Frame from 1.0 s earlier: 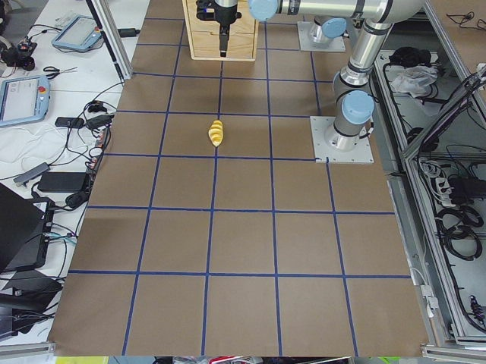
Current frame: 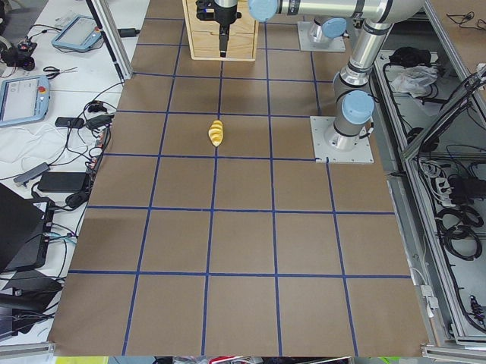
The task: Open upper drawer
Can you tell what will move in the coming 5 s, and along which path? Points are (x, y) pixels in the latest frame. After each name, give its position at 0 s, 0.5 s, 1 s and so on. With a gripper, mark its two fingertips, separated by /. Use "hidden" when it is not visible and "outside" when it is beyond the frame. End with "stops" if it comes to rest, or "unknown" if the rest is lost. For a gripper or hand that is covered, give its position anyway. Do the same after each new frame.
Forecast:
wooden upper drawer with black handle: (220, 9) (220, 9) (220, 9) (220, 9) (220, 9) (220, 9) (220, 9) (220, 9) (220, 12) (220, 17) (220, 23)
black robot gripper: (223, 57)/(223, 53) (221, 52)/(222, 48) (219, 46)/(221, 42) (216, 41)/(220, 37) (218, 37)/(221, 34) (219, 35)/(221, 32) (220, 37)/(221, 33) (220, 38)/(220, 35) (217, 42)/(218, 38) (214, 49)/(215, 45) (211, 56)/(211, 52)

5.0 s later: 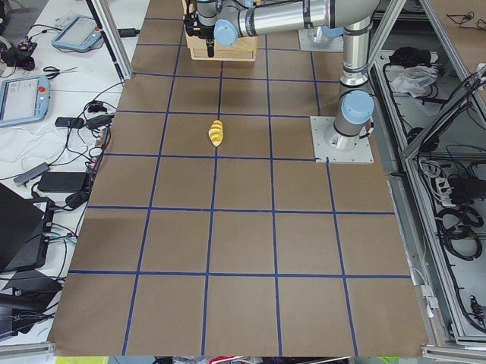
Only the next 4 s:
black robot gripper: (210, 57)/(211, 53) (211, 59)/(212, 55) (212, 60)/(212, 57) (215, 59)/(216, 55) (220, 58)/(220, 54) stops

